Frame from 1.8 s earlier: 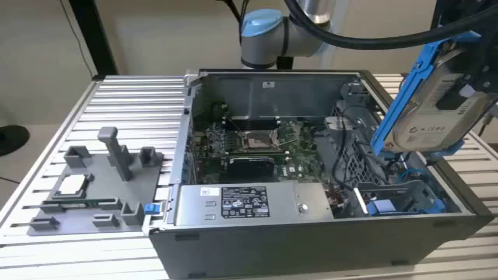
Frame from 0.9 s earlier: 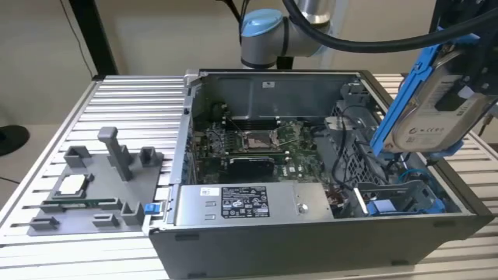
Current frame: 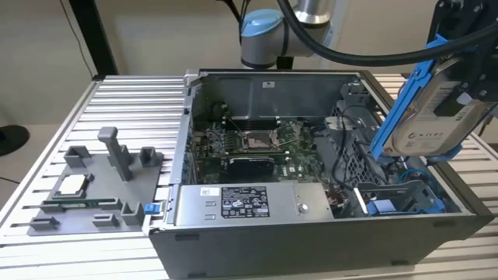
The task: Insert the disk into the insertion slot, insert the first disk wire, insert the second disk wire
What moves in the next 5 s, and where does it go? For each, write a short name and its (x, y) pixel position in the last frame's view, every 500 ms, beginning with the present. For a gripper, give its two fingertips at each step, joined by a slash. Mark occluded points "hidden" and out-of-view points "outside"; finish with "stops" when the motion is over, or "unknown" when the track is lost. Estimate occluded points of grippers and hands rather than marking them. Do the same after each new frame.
hard disk in blue caddy: (443, 103) (443, 105) (443, 107) (443, 108) (443, 110) (443, 111) (442, 112) (442, 112) (442, 113) (442, 115) (441, 120)
gripper: (435, 109)/(435, 109) (435, 110)/(435, 110) (434, 111)/(435, 111) (435, 113)/(435, 113) (435, 115)/(435, 115) (435, 115)/(435, 115) (435, 115)/(435, 115) (434, 116)/(434, 116) (434, 117)/(434, 117) (434, 119)/(434, 119) (434, 123)/(434, 123)

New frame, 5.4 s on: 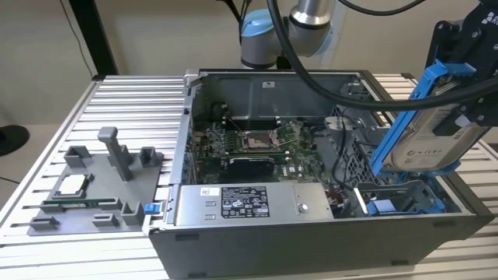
hard disk in blue caddy: (440, 124) (440, 126) (439, 128) (437, 132) (435, 136) (433, 140) (430, 145) (427, 151) (424, 156) (421, 160) (419, 165)
gripper: (433, 127)/(433, 127) (433, 130)/(433, 130) (433, 130)/(433, 130) (432, 133)/(432, 133) (428, 138)/(428, 138) (425, 143)/(425, 143) (423, 147)/(423, 147) (421, 152)/(421, 152) (418, 156)/(418, 156) (415, 160)/(415, 160) (412, 164)/(412, 164)

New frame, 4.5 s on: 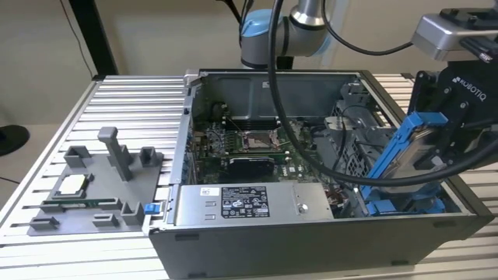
hard disk in blue caddy: (421, 160) (419, 165) (416, 169) (414, 173) (412, 176) (412, 176) (409, 182) stops
gripper: (415, 160)/(415, 160) (412, 164)/(412, 164) (409, 169)/(409, 169) (405, 173)/(405, 173) (404, 175)/(404, 175) (404, 175)/(404, 175) (394, 146)/(427, 196) (394, 146)/(427, 196) (394, 146)/(427, 196) (404, 175)/(404, 175) (404, 175)/(404, 175)

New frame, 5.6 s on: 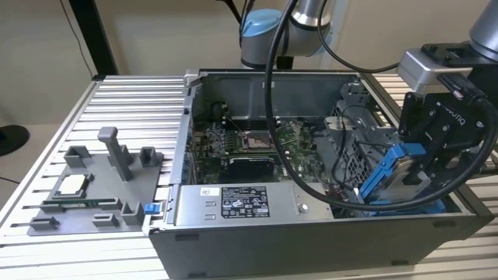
hard disk in blue caddy: (409, 182) (409, 182) (410, 181) (410, 180) (408, 179) (405, 183) (401, 190) (396, 197) (392, 204) (388, 210) (388, 210)
gripper: (404, 175)/(404, 175) (404, 175)/(404, 175) (406, 173)/(406, 173) (406, 171)/(406, 171) (404, 170)/(404, 170) (401, 171)/(401, 171) (398, 175)/(398, 175) (397, 176)/(397, 176) (389, 147)/(419, 197) stops

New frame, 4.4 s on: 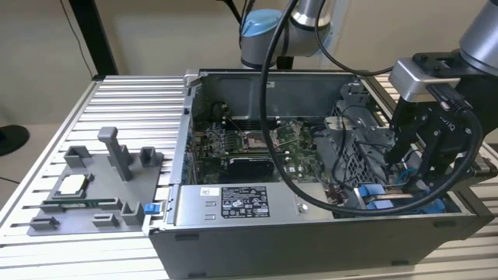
gripper: (389, 148)/(419, 197) (389, 148)/(419, 197) (393, 141)/(425, 191) (397, 133)/(431, 184) (398, 142)/(418, 171) (397, 153)/(397, 153) (394, 150)/(394, 150) (385, 124)/(415, 168) (384, 125)/(413, 170) (381, 126)/(410, 170) (380, 122)/(407, 167)

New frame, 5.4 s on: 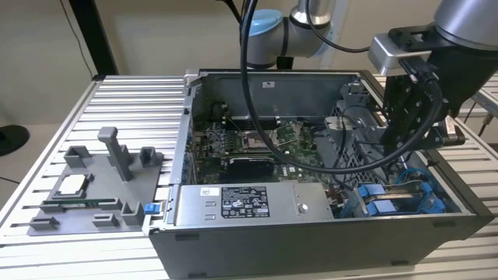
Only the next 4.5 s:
gripper: (380, 120)/(406, 166) (383, 132)/(399, 158) (388, 148)/(388, 148) (390, 152)/(390, 152) (392, 158)/(392, 158) stops

